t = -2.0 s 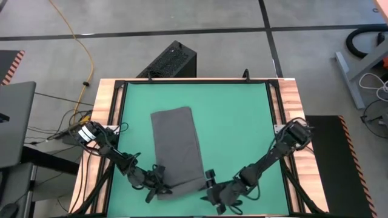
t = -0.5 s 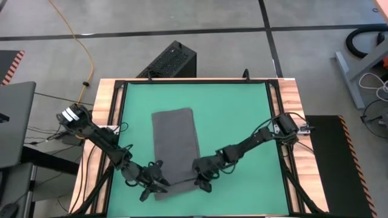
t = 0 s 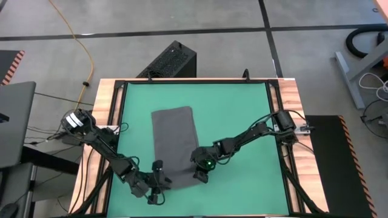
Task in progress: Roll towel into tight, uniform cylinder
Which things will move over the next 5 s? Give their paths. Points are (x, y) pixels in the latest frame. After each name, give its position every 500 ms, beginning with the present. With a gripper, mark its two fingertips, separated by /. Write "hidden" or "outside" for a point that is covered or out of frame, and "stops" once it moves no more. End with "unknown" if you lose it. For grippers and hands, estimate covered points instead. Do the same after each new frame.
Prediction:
gray folded towel: (176, 148) (176, 147) (176, 147) (176, 147) (177, 149) (180, 155) (182, 157) (183, 157) (184, 156) stops
robot's left gripper: (172, 183)/(172, 189) (169, 179)/(169, 181) (169, 177)/(169, 178) (169, 177)/(169, 178) (170, 175)/(169, 181) (174, 179)/(173, 185) (176, 184)/(175, 190) (173, 185)/(171, 192) (167, 191)/(164, 199) (166, 191)/(164, 199) (167, 187)/(167, 188)
robot's right gripper: (195, 178)/(195, 177) (195, 178)/(196, 174) (198, 184)/(196, 175) (198, 181)/(197, 173) (198, 179)/(197, 174) (198, 189)/(198, 188) stops

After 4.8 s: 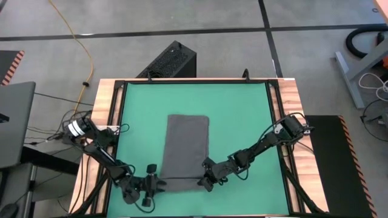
gray folded towel: (186, 153) (187, 157) (189, 158) (189, 155) (189, 152) (189, 151) (189, 150) (190, 150) stops
robot's left gripper: (166, 184)/(165, 191) (169, 193)/(169, 193) (172, 194)/(171, 194) (174, 189)/(174, 190) (172, 181)/(172, 181) (173, 179)/(173, 179) (170, 178)/(169, 180) (174, 170)/(174, 172) (185, 178)/(184, 180) (184, 176)/(184, 176) (184, 175)/(184, 175)
robot's right gripper: (200, 186)/(200, 185) (202, 190)/(203, 188) (215, 190)/(216, 187) (203, 195)/(202, 191) (199, 193)/(198, 183) (199, 180)/(200, 171) (201, 179)/(201, 178) (201, 177)/(202, 176) (202, 177)/(202, 176) (202, 179)/(203, 173) (209, 178)/(211, 171)

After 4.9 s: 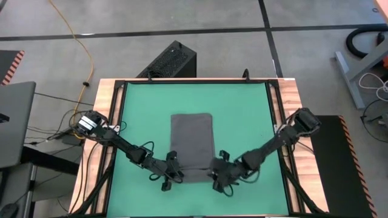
gray folded towel: (192, 148) (192, 148) (192, 148) (192, 148) (195, 148) (198, 147) (200, 146) (200, 146) (205, 146) (207, 148) (207, 154)
robot's left gripper: (184, 175)/(184, 175) (184, 176)/(184, 176) (184, 176)/(184, 176) (185, 178)/(185, 178) (180, 179)/(180, 179) (178, 176)/(176, 180) (183, 176)/(180, 184) (183, 173)/(181, 181) (185, 167)/(184, 175) (186, 179)/(186, 180) (185, 193)/(184, 194)
robot's right gripper: (208, 176)/(210, 169) (207, 188)/(208, 180) (205, 188)/(205, 178) (207, 180)/(206, 171) (207, 179)/(208, 177) (208, 180)/(208, 178) (210, 176)/(211, 175) (210, 176)/(210, 175) (210, 177)/(210, 176) (213, 183)/(213, 182) (215, 190)/(215, 189)

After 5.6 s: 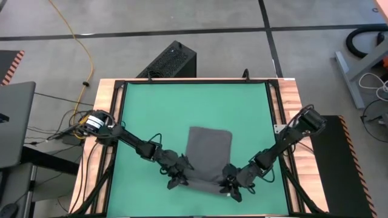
gray folded towel: (207, 160) (207, 154) stops
robot's left gripper: (188, 185)/(188, 185) (189, 174)/(189, 175) (188, 174)/(188, 176) (188, 166)/(186, 169) (186, 168)/(184, 173) (187, 169)/(187, 170) (185, 173)/(185, 173) (185, 172)/(185, 172) (185, 173)/(183, 175) (183, 173)/(179, 179) (181, 176)/(179, 183)
robot's right gripper: (221, 194)/(220, 189) (215, 192)/(214, 185) (209, 180)/(210, 176) (213, 176)/(214, 173) (213, 176)/(214, 173) (212, 177)/(213, 174) (216, 183)/(216, 176) (214, 191)/(213, 181) (216, 184)/(216, 175) (217, 179)/(218, 176) (217, 179)/(217, 177)

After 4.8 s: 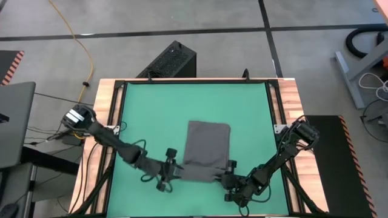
gray folded towel: (206, 151) (206, 151) (209, 153) (206, 165) (207, 164) (209, 163) stops
robot's left gripper: (184, 170)/(182, 177) (184, 173)/(182, 180) (184, 168)/(184, 170) (178, 185)/(178, 185) (180, 174)/(180, 176) (192, 176)/(191, 179) (195, 170)/(195, 170) (195, 162)/(195, 162) (198, 161)/(198, 161) (197, 170)/(197, 171) (199, 172)/(199, 172)
robot's right gripper: (217, 179)/(217, 177) (215, 180)/(216, 177) (216, 182)/(216, 180) (217, 189)/(218, 187) (217, 184)/(218, 183) (219, 183)/(220, 182) (217, 182)/(219, 180) (221, 177)/(225, 172) (220, 174)/(225, 169) stops

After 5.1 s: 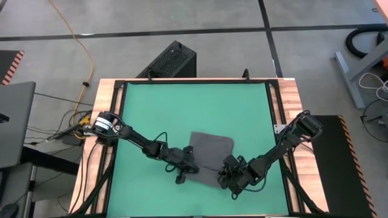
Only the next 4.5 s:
gray folded towel: (208, 160) (208, 160) (208, 160) (209, 159) (206, 168) (207, 174) (210, 173) (212, 171) (213, 168) (212, 166)
robot's left gripper: (198, 172)/(198, 172) (197, 171)/(197, 171) (197, 170)/(197, 170) (196, 170)/(196, 170) (191, 183)/(191, 183) (190, 189)/(190, 189) (191, 185)/(191, 185) (197, 178)/(197, 178) (197, 171)/(197, 171) (196, 167)/(196, 167)
robot's right gripper: (220, 173)/(225, 168) (222, 168)/(227, 161) (217, 190)/(218, 179) (220, 185)/(221, 176) (220, 192)/(220, 190) (221, 201)/(222, 199) (222, 191)/(222, 189) (223, 187)/(223, 186) (222, 187)/(227, 181) (223, 183)/(225, 173)

